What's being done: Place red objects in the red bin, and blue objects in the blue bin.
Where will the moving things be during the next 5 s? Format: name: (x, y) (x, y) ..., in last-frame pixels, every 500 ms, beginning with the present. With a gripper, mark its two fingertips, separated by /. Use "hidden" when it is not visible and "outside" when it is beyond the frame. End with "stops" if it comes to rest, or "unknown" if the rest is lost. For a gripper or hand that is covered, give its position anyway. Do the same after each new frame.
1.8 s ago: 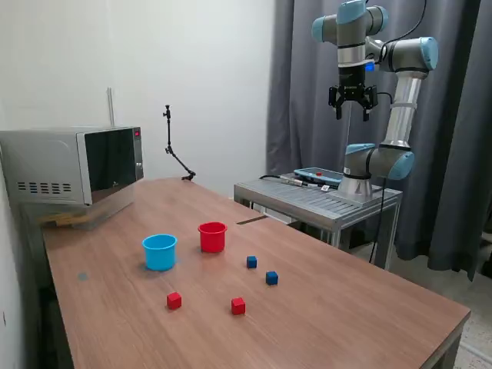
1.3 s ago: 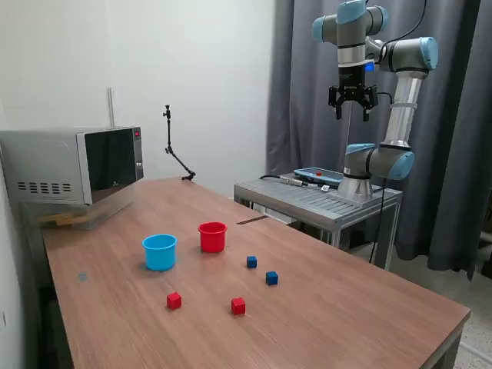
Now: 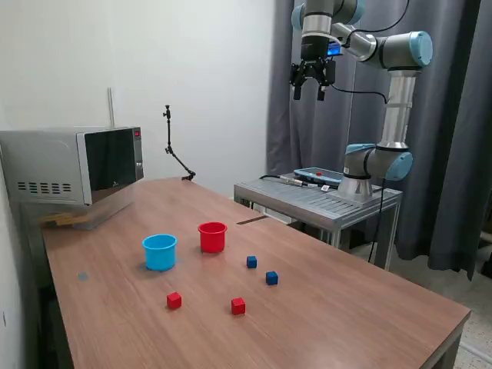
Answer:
gripper: (298, 100)/(320, 100) (284, 101)/(306, 102) (270, 105)/(289, 106) (255, 110)/(273, 111) (245, 112)/(263, 114) (239, 123)/(257, 126) (240, 136)/(257, 139) (244, 155)/(260, 160) (249, 179)/(260, 186) (251, 197)/(262, 206) (255, 212)/(267, 222)

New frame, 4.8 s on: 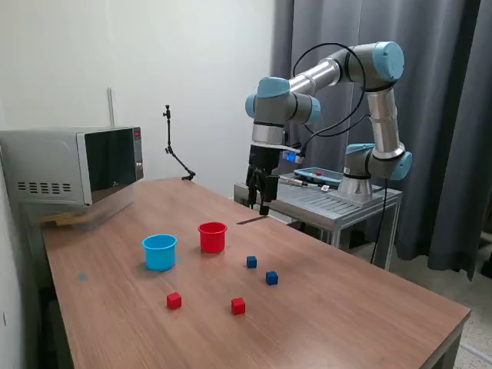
blue cube: (271, 278) (271, 278) (271, 278) (271, 278) (271, 278) (271, 278) (271, 278) (271, 278) (271, 278) (269, 275) (266, 268)
gripper: (253, 205)/(264, 215) (260, 220)/(274, 232) (267, 234)/(280, 248) (267, 243)/(279, 258) (269, 253)/(281, 269) (268, 260)/(282, 276) (267, 265)/(282, 281) (266, 267)/(280, 283) (272, 280)/(272, 280) (272, 280)/(272, 280) (270, 276)/(270, 276)

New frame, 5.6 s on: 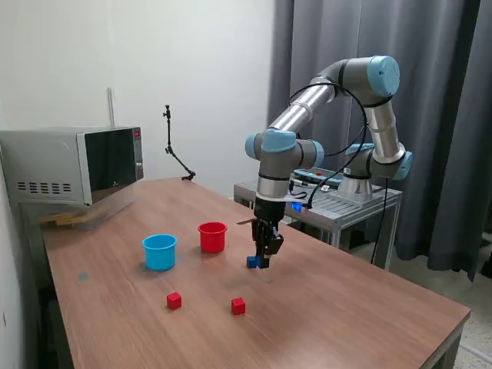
blue cube: (261, 261) (247, 241) (234, 222) (223, 206) (213, 191) (202, 176) (185, 171) (171, 173) (164, 186) (159, 198) (158, 210)
gripper: (262, 263)/(262, 263) (247, 244)/(247, 244) (233, 226)/(233, 226) (224, 207)/(224, 207) (211, 186)/(211, 186) (201, 178)/(201, 178) (184, 170)/(184, 170) (170, 175)/(170, 175) (163, 189)/(163, 189) (156, 201)/(156, 201) (153, 215)/(153, 215)

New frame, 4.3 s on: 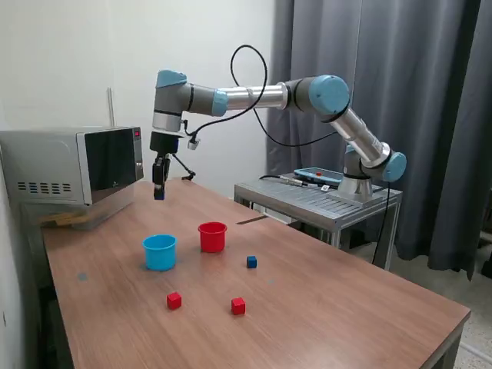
blue cube: (159, 194) (158, 206) (157, 217) (158, 226) (160, 229) (162, 233) hidden hidden hidden hidden hidden
gripper: (159, 196)/(159, 196) (154, 209)/(154, 209) (154, 223)/(154, 223) (159, 229)/(159, 229) (163, 235)/(163, 235) (166, 226)/(162, 237) (166, 226)/(161, 236) (167, 214)/(163, 224) (181, 192)/(178, 199) (197, 172)/(196, 178) (216, 163)/(218, 167)

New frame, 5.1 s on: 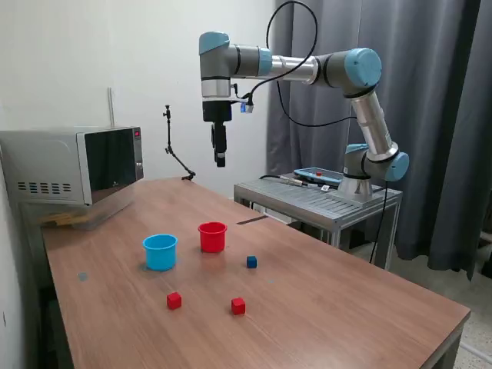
gripper: (219, 162)/(221, 167) (235, 163)/(241, 168) (249, 165)/(256, 170) (250, 174)/(256, 179) (251, 190)/(257, 197) (253, 202)/(260, 210) (250, 213)/(258, 223) (252, 225)/(260, 235) (251, 235)/(260, 246) (252, 244)/(261, 256) (252, 253)/(261, 265)

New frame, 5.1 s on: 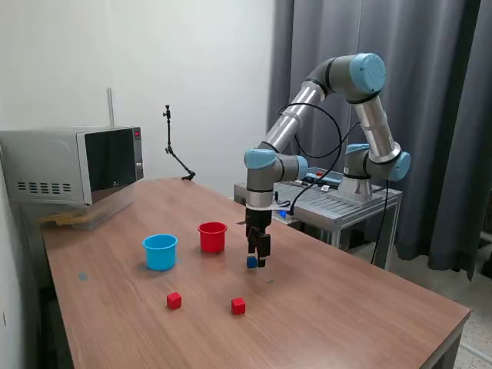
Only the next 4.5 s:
blue cube: (251, 262) (252, 262) (252, 262) (250, 258) (246, 244) (238, 228) (230, 212) (224, 194) (215, 178) (206, 169)
gripper: (252, 254)/(261, 267) (250, 255)/(259, 268) (253, 265)/(253, 265) (252, 261)/(252, 261) (246, 247)/(246, 247) (237, 231)/(237, 231) (231, 214)/(231, 214) (225, 195)/(225, 195) (217, 179)/(217, 179) (203, 171)/(203, 171)

